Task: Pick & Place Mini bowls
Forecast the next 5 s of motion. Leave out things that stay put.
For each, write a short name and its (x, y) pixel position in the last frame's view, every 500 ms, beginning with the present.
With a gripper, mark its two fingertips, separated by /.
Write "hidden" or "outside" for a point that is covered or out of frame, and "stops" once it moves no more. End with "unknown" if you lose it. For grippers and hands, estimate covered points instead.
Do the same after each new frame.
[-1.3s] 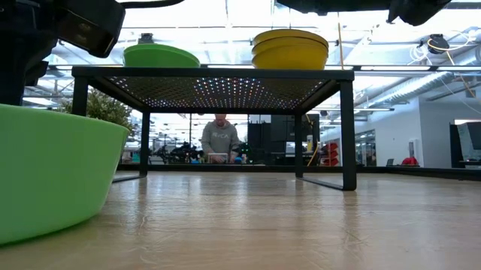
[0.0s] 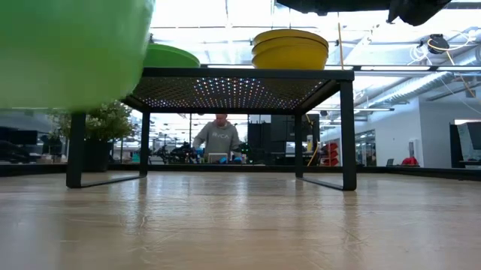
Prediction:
green mini bowl: (60, 46) (107, 26) (154, 5) (150, 42) (155, 53) stops
robot's left gripper: (31, 66)/(31, 66) outside (136, 10)/(136, 10) (130, 50)/(131, 50) (132, 63)/(136, 60) outside (124, 47)/(121, 41) (100, 55)/(95, 50) (105, 62)/(101, 57) stops
robot's right gripper: outside outside outside outside outside outside outside/(281, 1) (324, 27)/(321, 34) (354, 65)/(349, 71) (355, 81)/(349, 86) (355, 81)/(349, 86)

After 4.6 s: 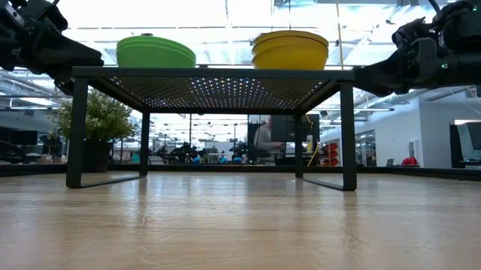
robot's right gripper: (355, 81)/(349, 86) (355, 81)/(349, 86) (363, 88)/(357, 94) (379, 42)/(367, 52) stops

